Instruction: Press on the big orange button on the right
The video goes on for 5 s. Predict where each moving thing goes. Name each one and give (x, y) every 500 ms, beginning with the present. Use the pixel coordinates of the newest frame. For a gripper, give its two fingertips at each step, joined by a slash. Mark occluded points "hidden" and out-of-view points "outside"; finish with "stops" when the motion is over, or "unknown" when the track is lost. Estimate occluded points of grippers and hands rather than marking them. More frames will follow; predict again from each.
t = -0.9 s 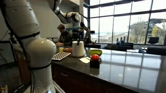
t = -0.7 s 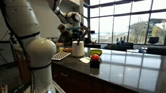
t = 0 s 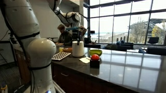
gripper: (78, 45)/(72, 45) (77, 47)/(71, 46) (76, 49)/(71, 48) (77, 50)/(73, 50) (81, 51)/(79, 50) (85, 52)/(84, 50) (88, 52)/(88, 50) (91, 51)/(91, 50) (91, 50)/(91, 50) (93, 49)/(93, 49) (95, 50)/(95, 50)

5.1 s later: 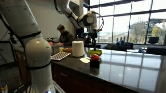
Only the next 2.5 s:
gripper: (95, 50)/(95, 50) (95, 53)/(95, 53) (94, 55)/(94, 55) stops

